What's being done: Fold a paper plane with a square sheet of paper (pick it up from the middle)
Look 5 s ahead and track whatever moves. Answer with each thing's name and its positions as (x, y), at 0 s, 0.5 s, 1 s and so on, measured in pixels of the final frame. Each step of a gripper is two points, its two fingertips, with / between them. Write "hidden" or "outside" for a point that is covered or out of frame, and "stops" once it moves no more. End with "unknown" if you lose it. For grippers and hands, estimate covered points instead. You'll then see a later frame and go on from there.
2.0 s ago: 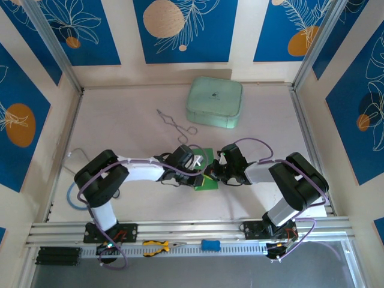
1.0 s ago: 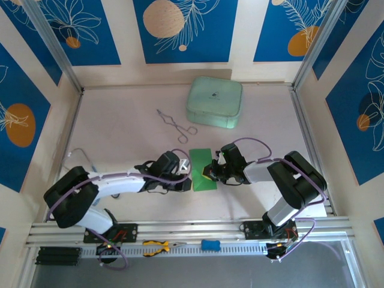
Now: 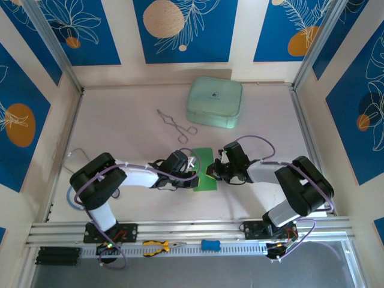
robot's left gripper: (197, 183)/(198, 183) (197, 183)/(198, 184) (205, 176)/(206, 176) (203, 183)/(203, 183) (196, 188)/(196, 188) (193, 187)/(193, 187) (200, 175)/(201, 175) (198, 179)/(198, 179) stops
robot's right gripper: (207, 173)/(207, 173) (209, 171)/(209, 171) (209, 171)/(209, 171) (209, 171)/(210, 171) (209, 172)/(210, 172) (209, 171)/(210, 172) (210, 171)/(210, 172) (210, 165)/(215, 168) (213, 177)/(220, 181) (212, 183)/(218, 187) (211, 184)/(217, 187)

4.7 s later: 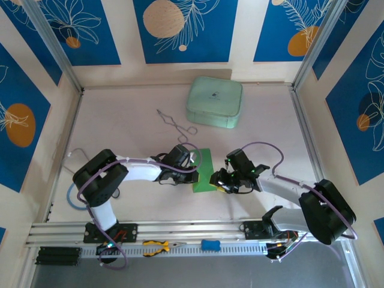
green folded paper: (203, 170) (202, 170) (202, 170) (202, 169) (201, 170) (200, 170) (202, 170) (207, 169) (211, 169) (200, 170) (194, 172)
robot's left gripper: (197, 180)/(198, 180) (197, 180)/(198, 180) (197, 180)/(198, 180) (197, 180)/(198, 180) (197, 180)/(198, 180) (196, 180)/(197, 180) (186, 169)/(190, 169) (171, 164)/(177, 164) (150, 162)/(156, 160) (143, 164)/(149, 162) (154, 165)/(163, 164)
robot's right gripper: (211, 183)/(217, 187) (209, 182)/(216, 186) (204, 175)/(211, 180) (206, 171)/(211, 175) (207, 170)/(210, 172) (207, 171)/(208, 171) (211, 163)/(211, 163) (221, 159)/(221, 159) (210, 167)/(210, 166) (191, 170)/(193, 169) (194, 165)/(199, 164)

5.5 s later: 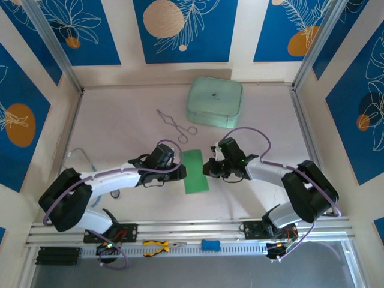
robot's left gripper: (176, 174)/(184, 173) (182, 173)/(189, 171) (182, 175)/(190, 173) stops
robot's right gripper: (203, 172)/(203, 172) (205, 175)/(205, 175) (205, 175)/(206, 175) (205, 175)/(206, 175) (205, 175)/(206, 175) (205, 175)/(206, 175) (206, 175)/(208, 176) (199, 174)/(206, 173) (185, 191)/(191, 182) (183, 194)/(187, 184) (185, 189)/(189, 181)

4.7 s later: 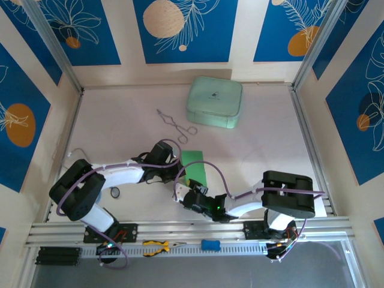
green folded paper: (194, 171) (194, 171) (194, 171) (192, 173) (191, 174) (189, 175) stops
robot's left gripper: (185, 174)/(185, 174) (185, 174)/(185, 174) (185, 174)/(185, 174) (184, 174)/(185, 174) (171, 168)/(180, 164) (185, 155)/(189, 154) (189, 164)/(190, 163) (189, 167)/(189, 167) stops
robot's right gripper: (184, 191)/(189, 182) (186, 188)/(189, 182) (188, 187)/(191, 183) (190, 184)/(190, 184) (192, 183)/(192, 183) (188, 192)/(189, 192) (187, 193)/(187, 192) (188, 190)/(188, 190) (190, 184)/(191, 184) stops

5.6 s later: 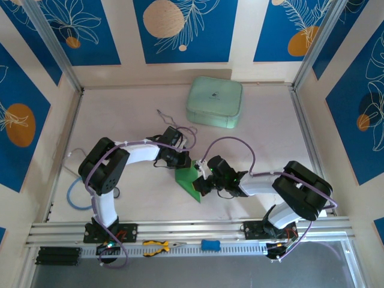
robot's left gripper: (189, 167)/(190, 167) (189, 167)/(190, 167) (189, 167)/(190, 167) (189, 167)/(190, 167) (189, 167)/(190, 167) (189, 167)/(190, 167) (189, 167)/(190, 167) (188, 166)/(190, 166) (182, 159)/(184, 158) (178, 179)/(178, 179) (185, 183)/(185, 183)

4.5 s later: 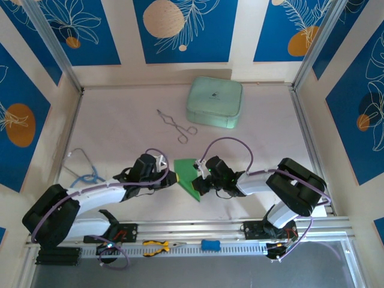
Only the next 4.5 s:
robot's left gripper: (178, 179)/(178, 179) (185, 183)/(185, 183) stops
robot's right gripper: (193, 183)/(194, 183) (193, 183)/(194, 183) (193, 183)/(194, 183) (193, 183)/(194, 182) (194, 181)/(198, 179) (191, 189)/(192, 189) (187, 193)/(187, 192) (193, 195)/(193, 195) (197, 197)/(198, 197) (200, 199)/(201, 199)

